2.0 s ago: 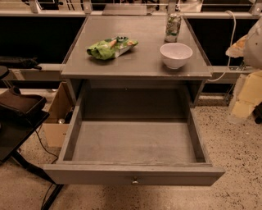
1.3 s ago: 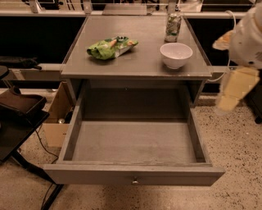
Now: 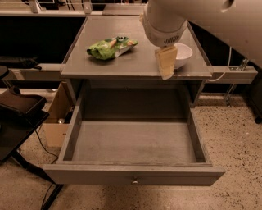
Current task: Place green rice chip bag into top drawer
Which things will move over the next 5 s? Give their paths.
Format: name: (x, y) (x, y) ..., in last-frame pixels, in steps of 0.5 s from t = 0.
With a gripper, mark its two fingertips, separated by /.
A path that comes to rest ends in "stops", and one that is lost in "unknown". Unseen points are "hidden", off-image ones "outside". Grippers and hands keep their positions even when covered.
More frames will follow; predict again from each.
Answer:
green rice chip bag: (112, 48) (112, 48) (112, 48) (112, 48) (112, 48) (112, 47) (112, 46) (112, 40) (116, 31) (111, 39) (117, 80)
robot gripper with tan fingers: (140, 18)/(166, 78) (129, 15)/(158, 71) (106, 7)/(139, 55) (106, 18)/(131, 54) (106, 28)/(123, 53) (107, 37)/(117, 51) (111, 41)/(115, 48) (111, 36)/(115, 44) (115, 27)/(117, 36) (113, 30)/(115, 46) (120, 68)/(121, 89)

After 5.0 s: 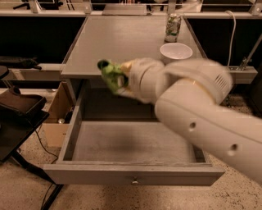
green rice chip bag: (117, 80) (95, 119) (88, 127) (87, 130) (85, 132) (82, 140) (79, 142) (95, 140) (108, 140) (110, 139) (112, 144)
robot gripper with tan fingers: (120, 68)/(121, 89) (96, 108)/(97, 125) (90, 117)/(90, 134) (89, 117)/(89, 138) (89, 109)/(88, 141) (93, 101)/(90, 149) (90, 96)/(87, 150) (99, 84)/(101, 134) (111, 78)/(113, 130) (117, 75)/(121, 125) (134, 73)/(140, 117)

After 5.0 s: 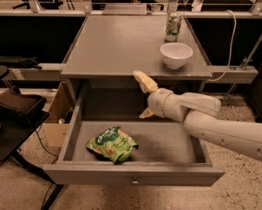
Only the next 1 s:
robot gripper with tan fingers: (134, 73)/(140, 117) (144, 72)/(150, 116) (145, 69)/(152, 113)

